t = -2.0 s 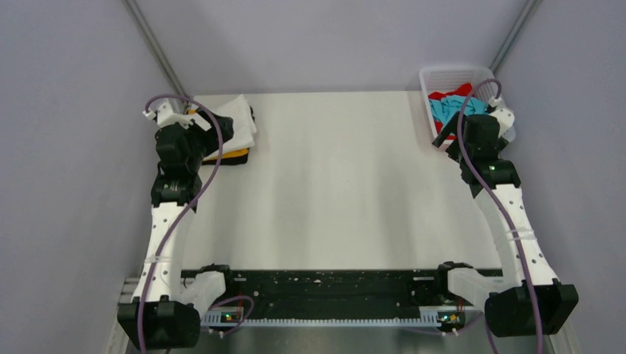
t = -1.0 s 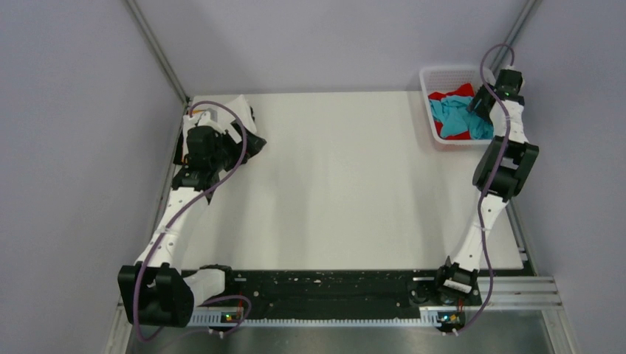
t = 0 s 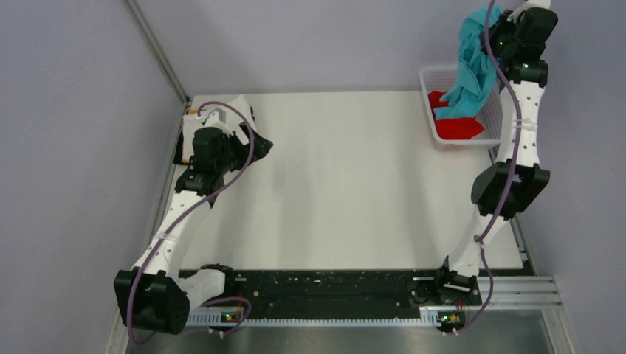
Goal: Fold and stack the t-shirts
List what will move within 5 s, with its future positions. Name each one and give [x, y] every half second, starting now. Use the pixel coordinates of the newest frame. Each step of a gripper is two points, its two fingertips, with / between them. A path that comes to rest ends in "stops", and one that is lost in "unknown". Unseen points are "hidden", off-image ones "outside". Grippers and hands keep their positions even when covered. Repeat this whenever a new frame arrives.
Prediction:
turquoise t-shirt: [473, 68] [347, 78] [339, 180] [338, 195] [342, 194] [342, 194] [342, 194] [338, 197] [341, 195] [357, 188] [354, 149]
robot's left gripper: [249, 154]/[271, 143] [234, 154]/[258, 143] [224, 168]/[249, 154] [246, 197]/[268, 185] [250, 224]/[272, 210] [251, 226]/[272, 212] [258, 224]/[278, 210] [273, 228]/[294, 217] [292, 216]/[311, 212] [306, 208]/[306, 208] [251, 122]/[251, 122]
robot's right gripper: [480, 36]/[481, 37] [367, 29]/[367, 29] [350, 120]/[355, 119] [350, 164]/[377, 156] [295, 218]/[307, 199] [302, 205]/[309, 196] [313, 200]/[315, 198] [329, 170]/[329, 170] [385, 155]/[385, 155] [419, 153]/[420, 153] [448, 103]/[448, 103]

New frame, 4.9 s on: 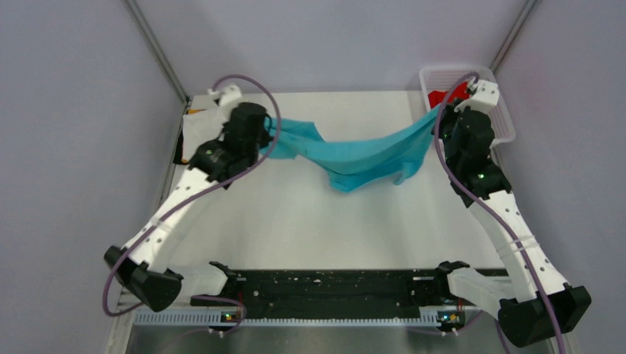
turquoise t-shirt: [358, 154] [329, 118] [321, 109] [331, 71] [333, 137] [335, 177] [332, 190] [329, 193] [331, 176] [330, 163] [330, 159]
robot's left gripper: [262, 131]/[262, 131] [196, 83]/[196, 83] [222, 21]/[222, 21] [224, 13]/[224, 13] [263, 191]/[263, 191] [262, 223]/[262, 223] [244, 262]/[266, 245] [265, 193]/[288, 179] [281, 168]/[302, 157] [281, 138]/[300, 126] [264, 154]/[288, 143]
robot's right gripper: [444, 110]/[444, 110] [483, 54]/[483, 54] [446, 24]/[447, 25] [471, 11]/[471, 11] [436, 156]/[437, 156] [435, 205]/[436, 206] [435, 234]/[448, 241] [407, 183]/[434, 193] [390, 161]/[414, 168] [385, 132]/[409, 137] [397, 139]/[425, 145]

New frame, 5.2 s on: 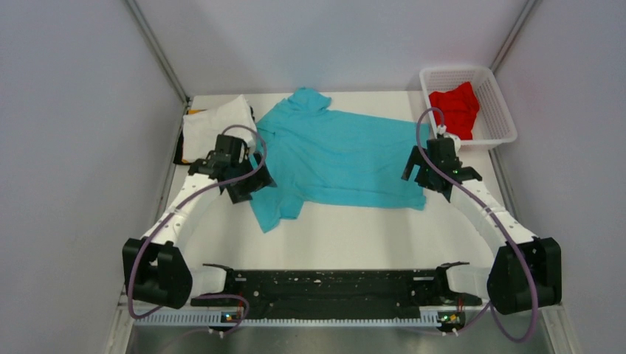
turquoise t-shirt: [331, 158] [331, 158] [331, 159] [333, 166] [334, 173] stops
robot's left gripper: [252, 197]/[275, 185] [258, 236]/[276, 224] [275, 221]/[275, 221] [263, 229]/[263, 229] [237, 240]/[262, 224] [260, 203]/[282, 189] [260, 203]/[283, 191] [253, 212]/[276, 199] [257, 214]/[279, 198] [264, 230]/[283, 211] [250, 233]/[271, 215]
robot's right gripper: [407, 174]/[435, 184] [411, 197]/[431, 205] [420, 204]/[423, 205] [424, 221]/[427, 222] [413, 212]/[441, 227] [394, 190]/[418, 202] [388, 165]/[412, 172] [394, 157]/[420, 160] [310, 190]/[331, 183] [276, 236]/[292, 224] [286, 241]/[303, 226]

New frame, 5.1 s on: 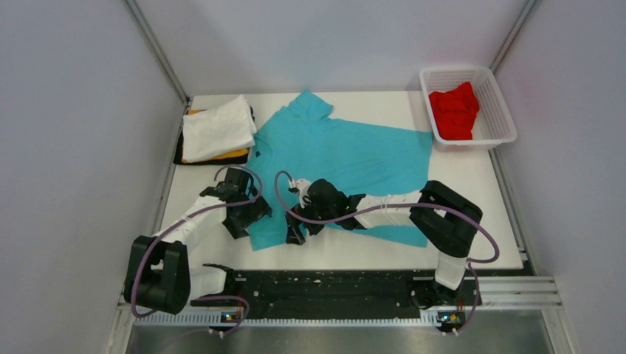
turquoise t-shirt: [332, 174] [332, 175] [332, 175] [332, 175] [332, 175] [331, 175] [329, 177] [327, 180] [327, 181] [328, 184] [330, 187]
robot's left gripper: [248, 233]/[270, 216] [242, 234]/[264, 216] [254, 246]/[270, 238] [255, 251]/[270, 244] [263, 245]/[270, 241] [264, 242]/[264, 242] [263, 255]/[263, 255] [264, 253]/[264, 253] [264, 252]/[264, 252] [267, 258]/[267, 258] [275, 261]/[275, 261]
robot's right gripper: [287, 241]/[304, 226] [306, 206]/[329, 197] [400, 184]/[429, 195] [411, 193]/[440, 205] [408, 198]/[438, 208] [407, 209]/[436, 221] [411, 221]/[436, 240] [415, 241]/[431, 258] [420, 239]/[425, 245] [428, 246]/[428, 246] [430, 247]/[431, 247]

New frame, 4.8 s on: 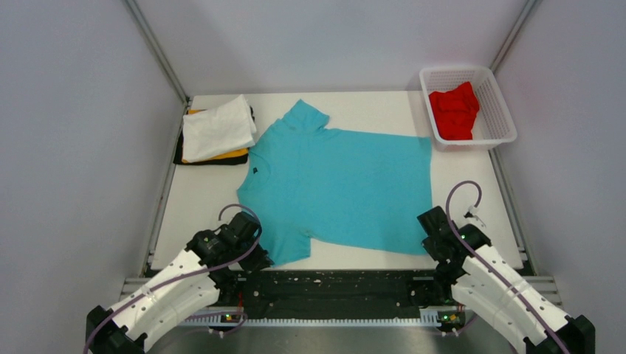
turquoise t-shirt: [330, 187] [331, 181] [333, 173] [335, 167] [336, 165] [336, 163] [336, 163] [337, 165] [339, 180] [343, 190] [344, 194]
robot's left gripper: [271, 263]/[271, 263] [284, 236]/[284, 236] [287, 185]/[287, 185] [285, 158]/[285, 158] [275, 149]/[275, 149] [282, 137]/[284, 136] [275, 140]/[296, 129] [268, 184]/[289, 173] [260, 227]/[280, 211] [262, 244]/[283, 227] [271, 185]/[294, 172]
robot's right gripper: [431, 248]/[431, 248] [425, 237]/[425, 237] [426, 205]/[426, 205] [428, 190]/[428, 190] [433, 192]/[433, 192] [430, 187]/[433, 189] [418, 158]/[441, 175] [372, 186]/[397, 193] [378, 204]/[403, 212] [383, 217]/[408, 226] [388, 217]/[414, 226]

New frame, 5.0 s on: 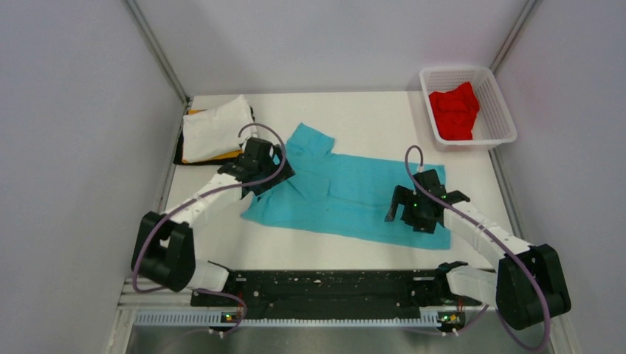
turquoise t-shirt: [344, 194] [342, 195] [335, 208] stops
robot's left gripper: [270, 186]/[293, 173] [270, 201]/[291, 187] [253, 233]/[275, 216] [254, 174]/[279, 161] [265, 139]/[284, 134] [274, 143]/[285, 141] [278, 148]/[278, 148] [277, 152]/[277, 152] [279, 151]/[279, 151] stops
robot's right gripper: [387, 219]/[413, 228] [398, 185]/[425, 195] [401, 175]/[428, 185] [403, 175]/[431, 185] [401, 175]/[428, 184] [402, 177]/[428, 186] [401, 177]/[427, 187] [404, 158]/[427, 167] [411, 158]/[428, 163] [418, 161]/[423, 163] [420, 164]/[420, 164]

